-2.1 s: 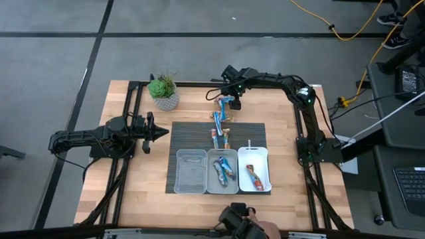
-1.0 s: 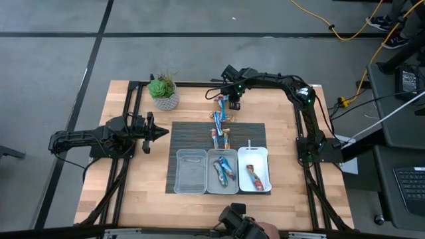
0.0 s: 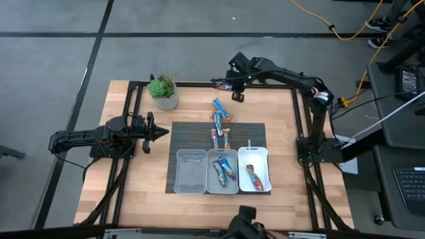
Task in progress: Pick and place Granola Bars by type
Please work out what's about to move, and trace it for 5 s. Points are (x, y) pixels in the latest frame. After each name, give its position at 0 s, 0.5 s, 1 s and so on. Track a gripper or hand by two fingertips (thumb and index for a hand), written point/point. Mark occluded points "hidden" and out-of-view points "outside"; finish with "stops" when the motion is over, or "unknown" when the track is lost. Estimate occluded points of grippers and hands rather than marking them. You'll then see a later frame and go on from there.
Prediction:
red and blue granola bar: (226, 86) (234, 82) (240, 85) (247, 90) (253, 96) (258, 112) (261, 129) (262, 138) (255, 148) (254, 158) (254, 163)
robot's right gripper: (232, 90)/(232, 90) (237, 84)/(237, 84) (245, 84)/(245, 84) (256, 86)/(256, 86) (258, 101)/(258, 101) (261, 119)/(261, 118) (268, 133)/(268, 133) (270, 142)/(270, 142) (261, 154)/(261, 154) (260, 163)/(260, 163) (259, 169)/(259, 169)

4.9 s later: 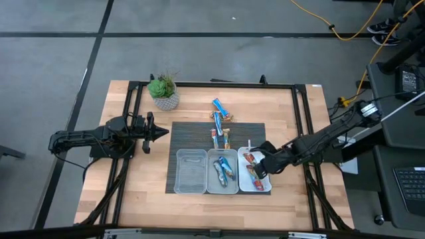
red and blue granola bar: (253, 162) (257, 168) stops
operator's hand: outside outside outside outside (252, 237)/(257, 230) (236, 230)/(244, 224) (232, 229)/(241, 224) (232, 231)/(240, 226) (235, 232)/(243, 227) (235, 236)/(243, 233) outside
robot's right gripper: (258, 168)/(258, 168) (258, 173)/(262, 170) (249, 148)/(253, 142) (243, 105)/(246, 98) (229, 102)/(231, 95) (216, 101)/(221, 91) (217, 104)/(223, 95) (215, 107)/(221, 98) (217, 110)/(223, 101) (220, 108)/(222, 105) (217, 105)/(217, 104)

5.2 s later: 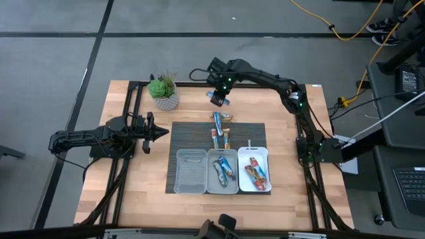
blue granola bar with red edge: (218, 98) (223, 97) (238, 99) (254, 114) (259, 135) (254, 150) (250, 158) (246, 166) (243, 167) stops
robot's right gripper: (216, 100)/(216, 99) (220, 99)/(220, 97) (235, 100)/(235, 99) (255, 117)/(256, 116) (258, 141)/(259, 141) (256, 153)/(256, 152) (247, 166)/(248, 165) (245, 169)/(247, 168) (242, 171)/(244, 170) (248, 171)/(256, 167) (249, 142)/(256, 134)

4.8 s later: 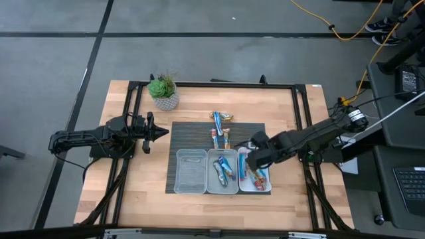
gold and green granola bar: (222, 117) (222, 117) (222, 117) (222, 117) (222, 117) (222, 117) (222, 116) (224, 115) (228, 105) (220, 97) (215, 108)
robot's right gripper: (255, 156)/(263, 150) (241, 127)/(246, 116) (236, 109)/(238, 99) (232, 111)/(233, 101) (228, 123)/(230, 112) (226, 123)/(227, 112) (227, 123)/(228, 114) (230, 120)/(230, 118) (236, 110)/(236, 108) (227, 101)/(228, 100) (222, 113)/(222, 112)

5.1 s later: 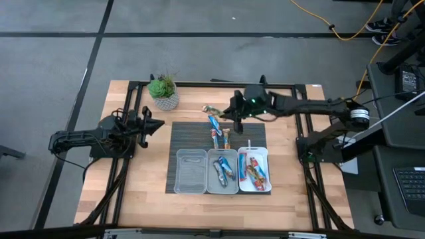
gold and green granola bar: (214, 112) (212, 112) (212, 110) (212, 110) (212, 110) (212, 112) (212, 113) (192, 123) (183, 141) (184, 164) (187, 168)
robot's left gripper: (165, 121)/(165, 122) (161, 114)/(161, 114) (172, 106)/(172, 110) (203, 104)/(205, 114) (218, 106)/(218, 115) (218, 111)/(219, 113) (218, 111)/(218, 112) (199, 122)/(199, 123) (190, 142)/(190, 143) (192, 169)/(191, 170) (192, 173)/(192, 174)
robot's right gripper: (220, 116)/(220, 114) (216, 119)/(216, 117) (215, 117)/(215, 116) (215, 117)/(215, 115) (215, 118)/(215, 116) (215, 118)/(215, 116) (218, 123)/(217, 118) (242, 112)/(244, 104) (248, 109)/(250, 101) stops

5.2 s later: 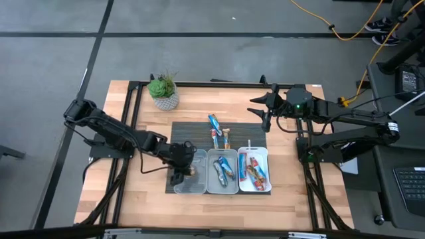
blue and white granola bar: (215, 125) (215, 125) (215, 125) (215, 125) (215, 125) (215, 125) (216, 126) (217, 127) (220, 122) (224, 115) (226, 111)
robot's left gripper: (192, 171)/(192, 174) (190, 156)/(189, 165) (190, 127)/(190, 136) (196, 119)/(194, 127) (210, 118)/(206, 125) (215, 118)/(212, 125) (217, 120)/(213, 127) (218, 121)/(214, 127) (215, 124)/(215, 124) (221, 115)/(221, 115) (219, 109)/(219, 109)

